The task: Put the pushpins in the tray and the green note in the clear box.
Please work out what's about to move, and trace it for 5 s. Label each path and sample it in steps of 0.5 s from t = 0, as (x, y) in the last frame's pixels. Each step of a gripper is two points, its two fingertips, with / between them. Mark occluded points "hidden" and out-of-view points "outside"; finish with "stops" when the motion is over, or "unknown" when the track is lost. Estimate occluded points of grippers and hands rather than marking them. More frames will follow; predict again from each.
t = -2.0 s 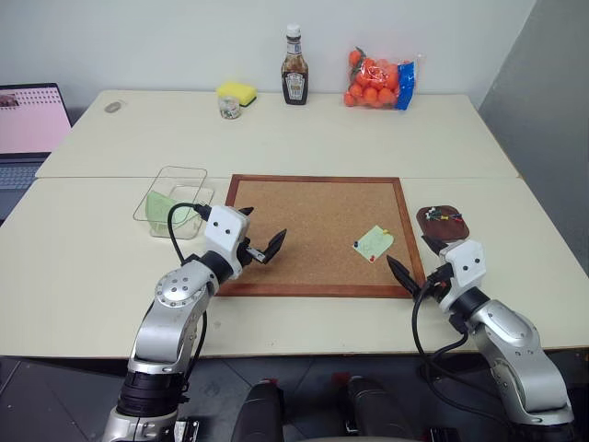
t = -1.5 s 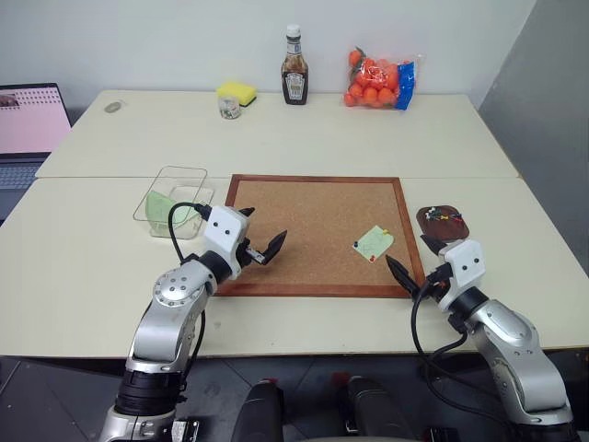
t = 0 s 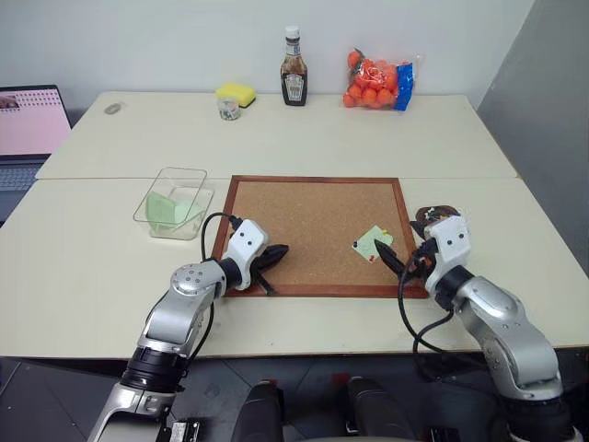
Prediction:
yellow pushpin: (385, 232) (386, 232) (387, 232) hidden hidden hidden hidden hidden (436, 225) hidden (436, 227)
right gripper: (374, 239)/(409, 221) (374, 235)/(404, 222) (376, 233)/(395, 224) (381, 231)/(387, 228) (379, 223)/(383, 219) (399, 213)/(402, 209) (420, 215)/(423, 211) (434, 221)/(439, 216) (420, 226)/(435, 216) (375, 250)/(399, 231) (362, 263)/(382, 243)

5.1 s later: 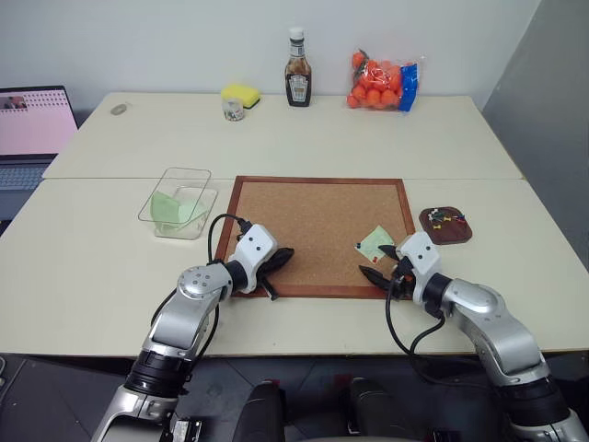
red pushpin: (375, 260) (374, 260) hidden hidden hidden hidden hidden hidden (434, 231) stops
left gripper: (294, 249)/(294, 250) (294, 249)/(294, 251) (294, 249)/(295, 252) (294, 250)/(295, 252) (295, 250)/(296, 252) (296, 250)/(297, 252) (298, 250)/(299, 252) (306, 250)/(306, 252) stops
right gripper: (359, 265)/(378, 246) (371, 260)/(375, 254) (392, 247)/(394, 243) (417, 232)/(419, 228) (437, 226)/(440, 222) (441, 231)/(445, 226) (424, 232)/(437, 221) (365, 249)/(395, 229) (352, 252)/(376, 234) (354, 245)/(361, 239) (355, 238)/(357, 235)

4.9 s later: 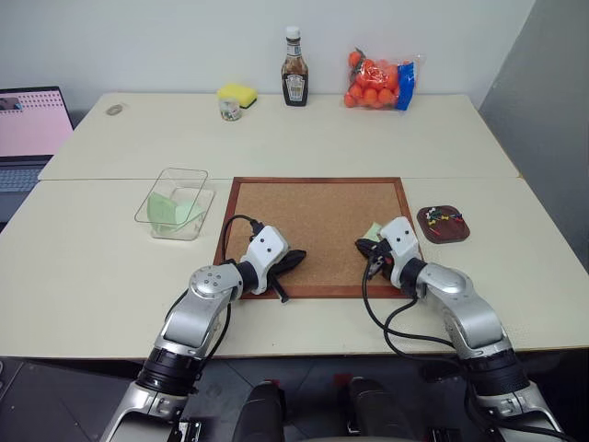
blue pushpin: (357, 242) (356, 217) (351, 223) (339, 237) (330, 243) (330, 241) (332, 231) (335, 212) hidden hidden hidden
green paper note: (374, 239) (376, 210) (369, 212) (357, 221) (346, 227) (344, 226) (343, 227) (339, 231) (334, 227) (330, 225) (326, 221)
left gripper: (306, 250)/(306, 253) (306, 250)/(306, 252) (309, 220)/(323, 228) (323, 206)/(342, 212) (353, 208)/(358, 211) (346, 208)/(350, 211) (343, 206)/(346, 209) (339, 205)/(342, 208) (336, 203)/(340, 205) (332, 201)/(336, 203) (328, 197)/(331, 199)
right gripper: (355, 243)/(357, 240) (355, 218)/(357, 215) (350, 224)/(352, 220) (337, 238)/(339, 234) (328, 245)/(330, 240) (328, 243)/(330, 238) (331, 233)/(332, 228) (333, 215)/(336, 209) (367, 208)/(370, 203) (402, 213)/(405, 209) (428, 217)/(437, 213)

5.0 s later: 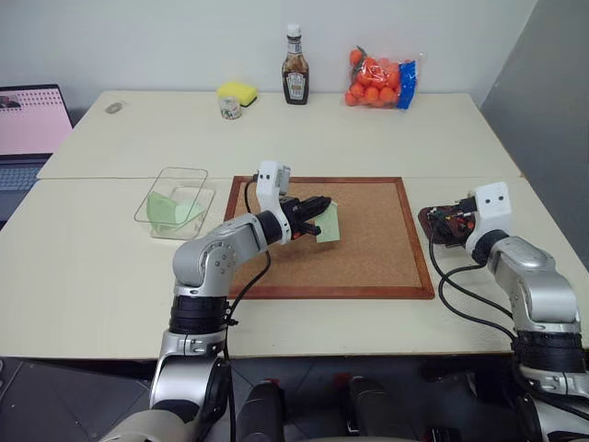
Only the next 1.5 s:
green paper note: (326, 221) (227, 174) (167, 204) (175, 206)
left gripper: (328, 197)/(331, 199) (223, 149)/(226, 151) (147, 177)/(152, 179) (140, 182)/(169, 175)
right gripper: (428, 217)/(437, 213) (318, 236)/(333, 194) (281, 232)/(291, 190) (276, 233)/(286, 189)

